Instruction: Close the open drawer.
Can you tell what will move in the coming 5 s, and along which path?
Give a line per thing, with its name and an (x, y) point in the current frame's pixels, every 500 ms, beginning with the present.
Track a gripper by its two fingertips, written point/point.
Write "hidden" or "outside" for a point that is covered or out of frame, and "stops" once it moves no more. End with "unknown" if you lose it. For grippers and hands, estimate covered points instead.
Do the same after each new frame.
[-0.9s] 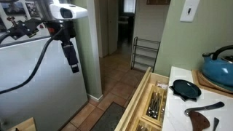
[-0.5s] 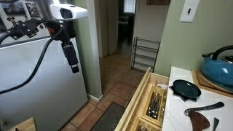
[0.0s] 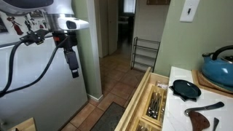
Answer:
gripper: (77, 77)/(73, 69) (93, 81)/(89, 78) (105, 91)/(101, 89) (107, 94)/(103, 91) (107, 94)/(102, 93) (111, 99)/(105, 101) (113, 101)/(107, 103) (115, 100)/(110, 103) (122, 102)/(116, 103) (127, 105)/(122, 107) (131, 107)/(125, 109)

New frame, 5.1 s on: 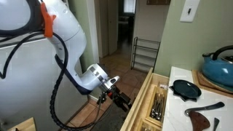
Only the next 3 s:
wooden cutlery drawer: (152, 107) (163, 110) (173, 113) (179, 114) (181, 115) stops
gripper: (133, 108)/(127, 110) (145, 116)/(138, 118) (154, 117)/(146, 120) (150, 107)/(144, 109) (138, 105)/(135, 106) (125, 102)/(126, 99) (118, 95)/(120, 92)

